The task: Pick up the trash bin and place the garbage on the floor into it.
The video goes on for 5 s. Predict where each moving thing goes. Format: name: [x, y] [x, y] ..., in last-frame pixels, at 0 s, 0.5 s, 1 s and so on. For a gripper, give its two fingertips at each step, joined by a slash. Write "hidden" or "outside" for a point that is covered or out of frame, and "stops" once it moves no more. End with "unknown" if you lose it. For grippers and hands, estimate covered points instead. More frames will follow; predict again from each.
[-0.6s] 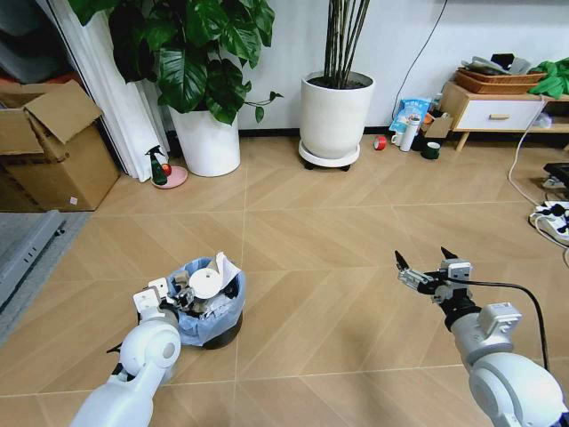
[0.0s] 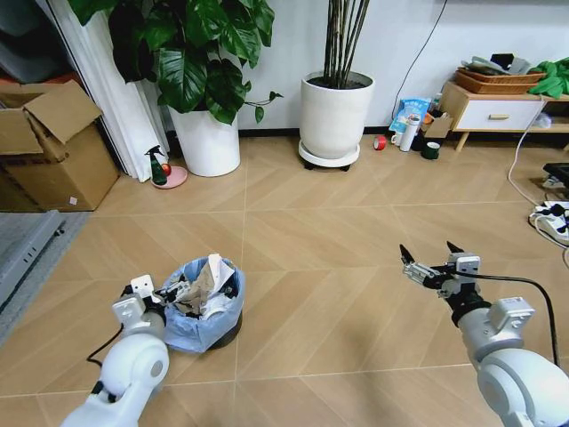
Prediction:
robot's left gripper: [145, 289]/[179, 277] [126, 266]/[169, 262] [133, 267]/[177, 264] [140, 273]/[183, 268] [141, 276]/[184, 271] [147, 281]/[190, 275] [140, 279]/[184, 272] [124, 265]/[171, 258] [148, 279]/[193, 273] [145, 282]/[189, 275] [163, 276]/[204, 269]
robot's right gripper: [444, 244]/[404, 247] [451, 251]/[409, 252] [452, 257]/[410, 259] [450, 259]/[408, 261] [445, 264]/[403, 266] [452, 265]/[409, 267] [458, 263]/[413, 264] [459, 269]/[416, 269] [476, 264]/[430, 262] [465, 257]/[421, 257] [481, 252]/[434, 250]

